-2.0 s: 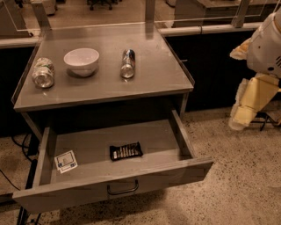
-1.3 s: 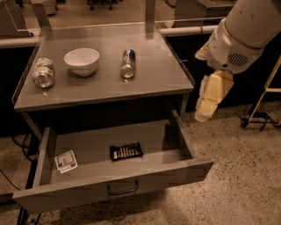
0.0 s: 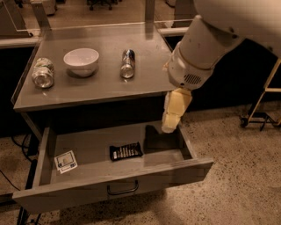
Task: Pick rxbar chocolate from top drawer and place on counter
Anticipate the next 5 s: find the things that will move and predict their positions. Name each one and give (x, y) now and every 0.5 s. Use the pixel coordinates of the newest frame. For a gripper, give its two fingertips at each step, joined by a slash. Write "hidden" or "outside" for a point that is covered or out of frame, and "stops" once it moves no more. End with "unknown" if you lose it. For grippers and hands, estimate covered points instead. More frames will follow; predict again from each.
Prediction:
robot gripper with yellow fingers: (167, 130)/(164, 69) (159, 135)/(158, 76) (151, 140)/(152, 84) (144, 144)/(147, 90) (140, 147)/(143, 94) (135, 151)/(139, 100) (131, 155)/(133, 108) (129, 158)/(131, 113) (129, 161)/(130, 117) (133, 162)/(134, 119) (134, 162)/(135, 120)

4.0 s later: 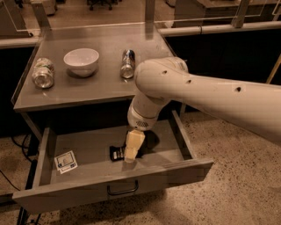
black rxbar chocolate bar: (126, 152) (126, 152) (126, 152) (126, 152) (126, 152) (126, 152) (126, 152) (126, 152) (126, 152) (128, 151) (131, 146)
robot gripper with yellow fingers: (129, 161)/(130, 117) (133, 162)/(134, 119) (134, 162)/(135, 120) (134, 162)/(135, 122) (131, 163)/(133, 123) (130, 167)/(132, 128) (129, 165)/(130, 136) (128, 159)/(129, 144) (128, 157)/(129, 146) (129, 156)/(130, 145) (133, 151)/(134, 140)

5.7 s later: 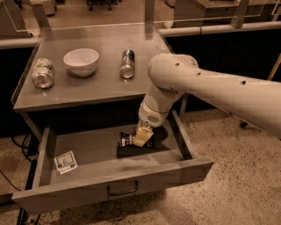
black rxbar chocolate bar: (137, 140) (138, 138) (144, 128) (152, 118) (151, 117) (159, 99) (161, 94) (161, 82) (162, 75) (163, 74) (163, 69)
robot gripper with yellow fingers: (137, 145)/(139, 134) (138, 143)/(140, 132) (146, 133)/(148, 122) (154, 123)/(155, 112) (153, 122)/(155, 111) (160, 105)/(161, 94) (162, 100)/(163, 88) (162, 87)/(163, 76) (162, 79)/(164, 68) (163, 78)/(164, 67) (162, 73)/(165, 63)

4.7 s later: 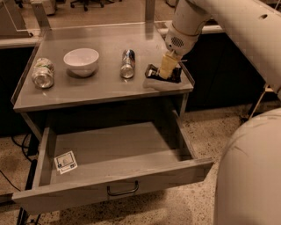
black rxbar chocolate bar: (163, 73) (163, 68) (161, 62) (160, 62) (159, 64) (159, 66) (159, 68) stops
robot gripper with yellow fingers: (163, 78)/(165, 67) (162, 71)/(164, 61) (160, 65)/(163, 56) (159, 65)/(161, 56) (158, 66)/(161, 58) (158, 69)/(160, 60) (157, 71)/(160, 62) stops

